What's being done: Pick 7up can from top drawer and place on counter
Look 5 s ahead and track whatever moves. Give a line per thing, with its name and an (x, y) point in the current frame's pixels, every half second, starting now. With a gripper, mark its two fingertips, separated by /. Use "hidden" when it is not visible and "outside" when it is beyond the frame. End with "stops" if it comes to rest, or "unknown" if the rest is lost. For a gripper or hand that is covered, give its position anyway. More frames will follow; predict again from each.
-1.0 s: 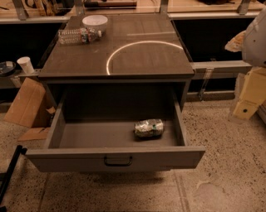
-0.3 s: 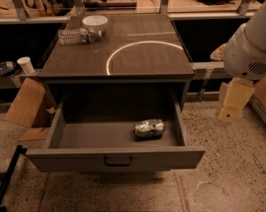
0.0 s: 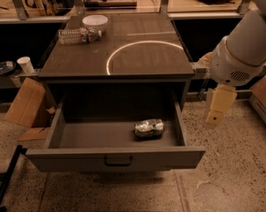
crumpled silver-green 7up can: (149, 128) (149, 128) (149, 128) (149, 128) (149, 128) (149, 128) (149, 128) (149, 128) (149, 128) (150, 126) (155, 114)
robot gripper with yellow fingers: (209, 126)/(199, 62) (193, 134)/(183, 77) (185, 139)/(176, 85) (177, 140)/(170, 91) (170, 139)/(165, 96) (167, 136)/(164, 95) (164, 135)/(162, 96) (158, 137)/(156, 104) (152, 139)/(150, 113) (151, 133)/(149, 117) (156, 122)/(155, 106)

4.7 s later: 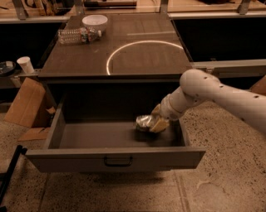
crumpled silver-green 7up can: (151, 124) (157, 110) (159, 104) (158, 95) (158, 72) (157, 59) (155, 52) (153, 44) (154, 41) (155, 47) (155, 49)
robot gripper with yellow fingers: (152, 131)/(150, 115) (159, 117)/(157, 102) (160, 112)/(159, 96) (159, 103)/(158, 87) (158, 82)/(158, 64) (156, 67)/(160, 49) (153, 60)/(157, 44) (151, 51)/(156, 38) (150, 48)/(156, 36) (151, 52)/(157, 41) (150, 53)/(157, 43)

